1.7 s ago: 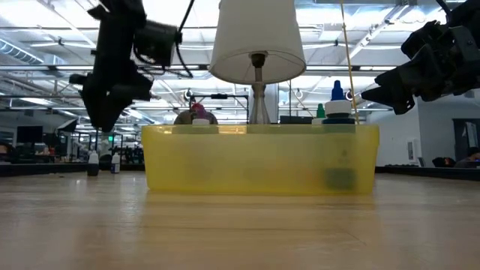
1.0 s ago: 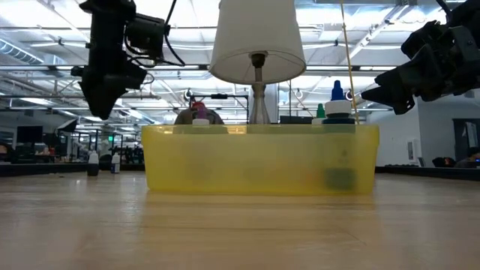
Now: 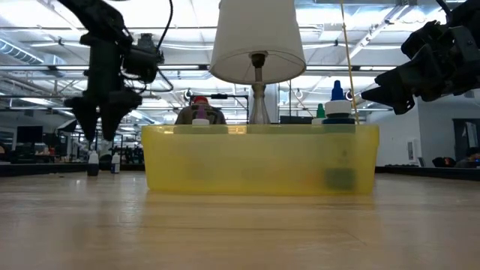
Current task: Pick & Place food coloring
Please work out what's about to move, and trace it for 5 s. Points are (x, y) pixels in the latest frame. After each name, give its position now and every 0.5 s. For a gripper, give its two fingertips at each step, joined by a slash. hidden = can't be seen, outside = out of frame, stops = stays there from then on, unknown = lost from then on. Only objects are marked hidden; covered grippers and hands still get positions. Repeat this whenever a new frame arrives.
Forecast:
small dark food coloring bottle with white cap: (93, 164) (93, 164) (93, 164) (93, 164) (93, 164) (93, 164) (91, 164) (103, 145) (152, 102) (206, 105) (236, 170)
robot's left gripper: (92, 144)/(108, 143) (83, 170)/(99, 171) (84, 171)/(100, 171) (90, 168)/(104, 168) (90, 168)/(104, 167) (91, 168)/(104, 167) (94, 168)/(100, 167) (90, 162)/(92, 162) (150, 91)/(151, 89) (215, 120)/(215, 119) (237, 170)/(237, 170)

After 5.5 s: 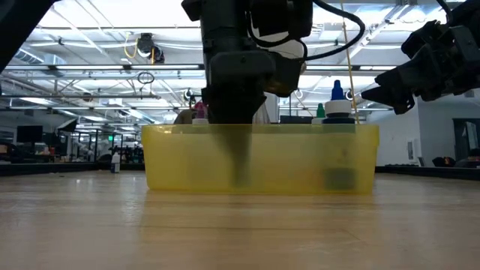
robot's left gripper: (240, 169)/(242, 168) (244, 139)/(248, 132) (176, 90)/(180, 88) (125, 122)/(137, 123) (115, 149)/(129, 149) (115, 158)/(129, 158) (114, 164)/(128, 164) (111, 172)/(125, 173) (115, 165)/(128, 166) (111, 165)/(124, 166) (116, 165)/(119, 166)

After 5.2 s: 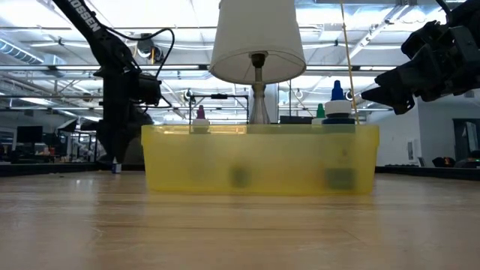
small white-labelled food coloring bottle: (116, 163) (153, 108) (184, 121) (214, 151) (208, 164) (208, 173) stops
robot's left gripper: (118, 166)/(121, 166) (142, 124)/(144, 123) (201, 79)/(203, 77) (215, 144)/(216, 144) (210, 159)/(212, 159) (204, 169)/(207, 168) (205, 138)/(209, 133) (114, 61)/(118, 55) outside outside outside

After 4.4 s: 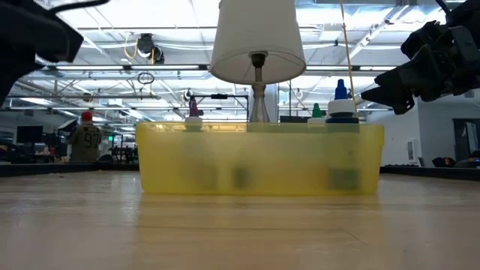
small dark food coloring bottle: hidden hidden hidden hidden hidden (160, 59) (206, 131) (215, 167) (218, 171) stops
robot's left gripper: outside outside outside outside (24, 106)/(29, 104) (160, 66)/(165, 63) (202, 141)/(207, 139) (215, 173)/(223, 172) (215, 158)/(234, 153) (207, 87)/(225, 74) (66, 25)/outside

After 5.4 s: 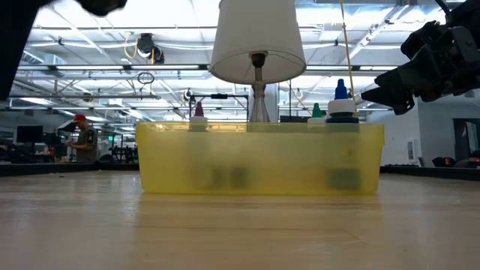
small blue-labelled food coloring bottle: hidden hidden hidden hidden (18, 163) (146, 38) (216, 63) (245, 120) (233, 150) (227, 164) hidden
robot's left gripper: outside outside outside outside outside (115, 27)/(119, 21) (218, 70)/(223, 68) (236, 127)/(240, 126) (217, 156)/(221, 155) (222, 160)/(227, 159) (220, 161)/(237, 157)

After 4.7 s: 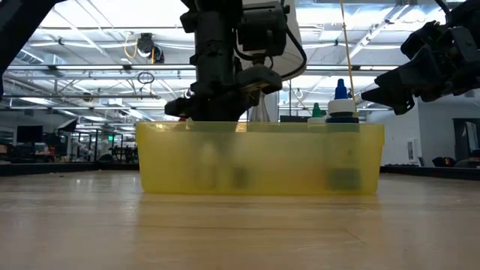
small dark food coloring bottle with white cap: (240, 172) (235, 171) (229, 171) stops
small white-labelled food coloring bottle: (208, 174) (203, 173) (197, 173) stops
small dark food coloring bottle: (213, 172) (208, 171) (202, 171) stops
translucent yellow plastic bin: (259, 158) (254, 159) (248, 159) stops
large bottle with blue cap: (343, 136) (335, 136) (328, 136) (323, 137) stops
robot's left gripper: (223, 160)/(228, 159) (227, 157)/(248, 150) (236, 87)/(255, 74) (59, 17)/outside outside outside outside outside outside outside (108, 54)/(112, 49)

